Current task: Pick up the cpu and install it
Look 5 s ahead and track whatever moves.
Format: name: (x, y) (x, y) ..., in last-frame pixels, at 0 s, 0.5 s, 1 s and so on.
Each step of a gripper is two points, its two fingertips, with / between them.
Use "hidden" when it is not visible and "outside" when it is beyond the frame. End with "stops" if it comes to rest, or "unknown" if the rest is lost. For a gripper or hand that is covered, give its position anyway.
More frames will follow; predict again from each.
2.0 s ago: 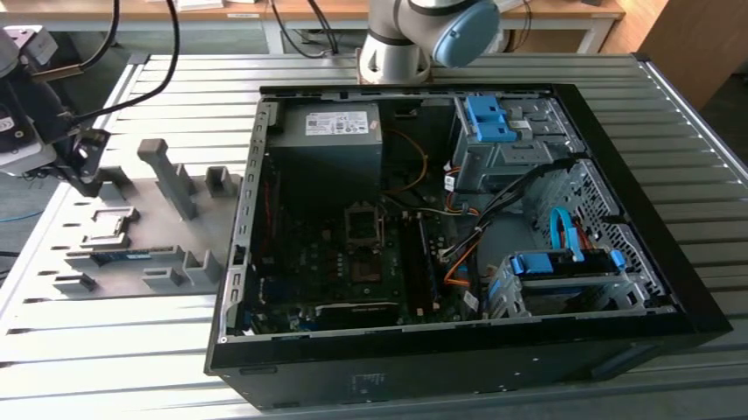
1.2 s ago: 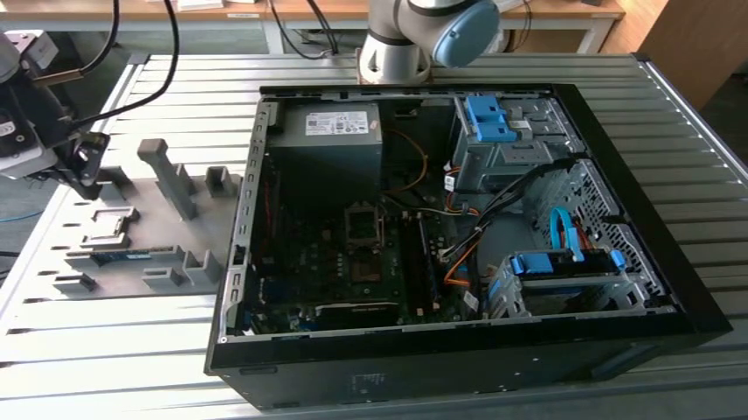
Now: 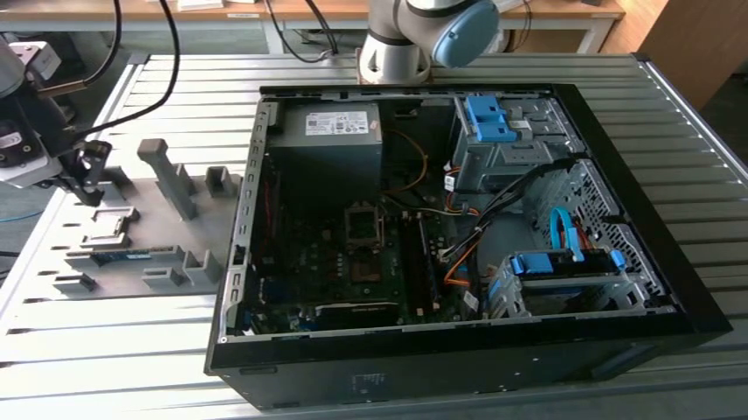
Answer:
gripper: (99, 205)/(99, 205) (99, 206)/(99, 206) (99, 206)/(99, 206) (99, 206)/(99, 206) (99, 206)/(99, 206) (107, 206)/(92, 207) (113, 204)/(85, 207) (115, 204)/(82, 207) (117, 206)/(84, 210) (120, 209)/(86, 214) (122, 213)/(88, 217)

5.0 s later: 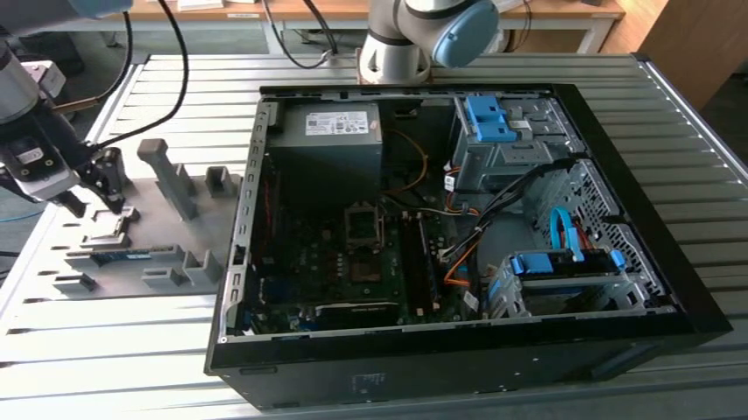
gripper: (122, 213)/(88, 217) (123, 216)/(90, 221) (124, 220)/(91, 225) (125, 222)/(93, 227) (125, 224)/(94, 229) stops

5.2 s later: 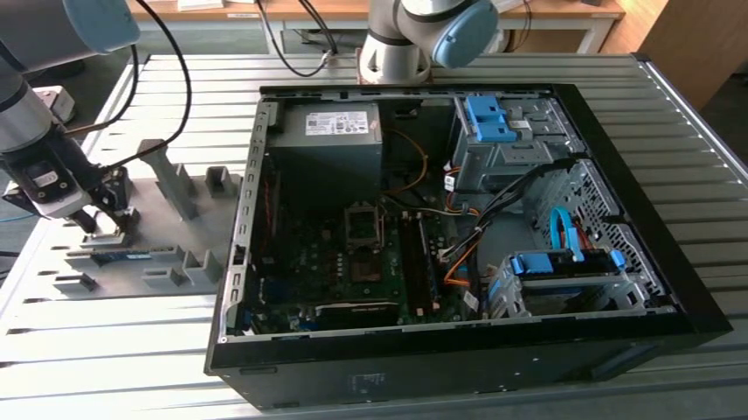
square silver CPU: (109, 225) (106, 223) (103, 220) (99, 218) (96, 215) (94, 213) (91, 210) (89, 208) (86, 206) (83, 203) (81, 200)
gripper: (126, 227)/(99, 232) (126, 227)/(99, 232) (123, 224)/(95, 228) (119, 219)/(91, 223) (117, 217)/(88, 221) (114, 214)/(85, 218) (111, 211)/(82, 216) (109, 209)/(80, 213) (108, 207)/(78, 211) stops

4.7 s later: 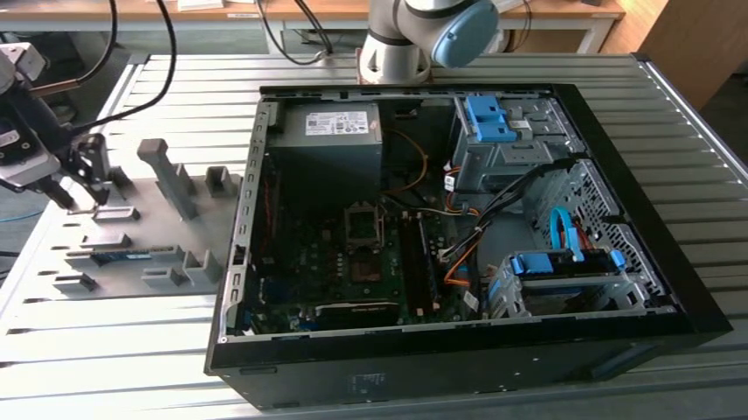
square silver CPU: (83, 202) (80, 199) (78, 197) (76, 195) (75, 194) (72, 190) (70, 187) (67, 184) (64, 182) (62, 179) (59, 176)
gripper: (105, 204)/(76, 209) (103, 202)/(73, 206) (101, 199)/(71, 204) (99, 197)/(68, 202) (97, 195)/(67, 200) (95, 193)/(64, 198) (93, 190)/(61, 195) (90, 187)/(58, 192) (88, 184)/(56, 189) (85, 182)/(53, 186) (83, 179)/(50, 183)

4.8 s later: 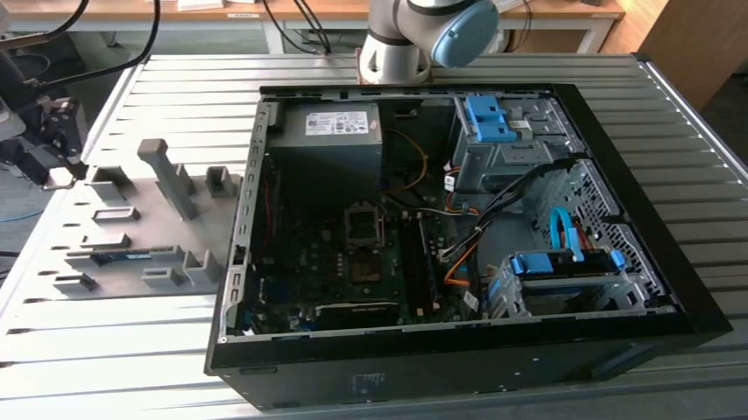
square silver CPU: (61, 177) (57, 174) (54, 170) (50, 167) (48, 164) (45, 160) (41, 157) (37, 153) (33, 148) (30, 144) (25, 140)
gripper: (84, 180)/(51, 185) (81, 177)/(48, 181) (78, 174)/(45, 178) (76, 171)/(42, 175) (73, 167)/(39, 172) (70, 164)/(35, 168) (66, 160)/(32, 165) (64, 157)/(29, 162) (60, 153)/(25, 158) (56, 148)/(20, 153) (52, 144)/(15, 149)

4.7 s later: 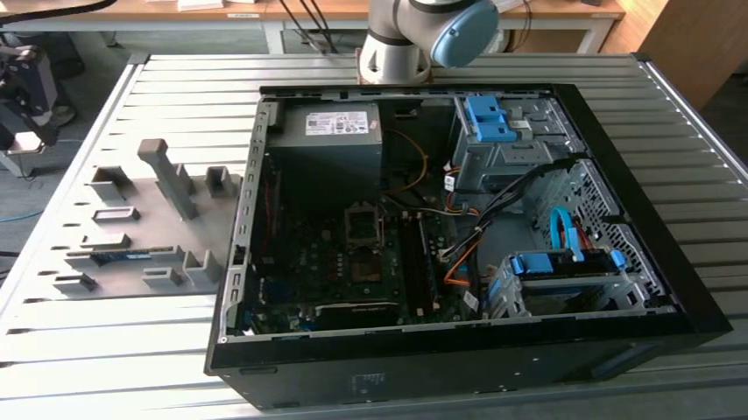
square silver CPU: (28, 142) (24, 138) (19, 133) (15, 128) (12, 125) (10, 122) (8, 120) (8, 120) (15, 120) (24, 120) (33, 120)
gripper: (54, 146)/(18, 151) (50, 142)/(14, 147) (46, 137)/(9, 142) (42, 133)/(5, 138) (38, 128)/outside (36, 126)/outside (36, 125)/outside (36, 125)/outside (43, 125)/(4, 130) (51, 125)/(12, 130) (61, 124)/(22, 129)

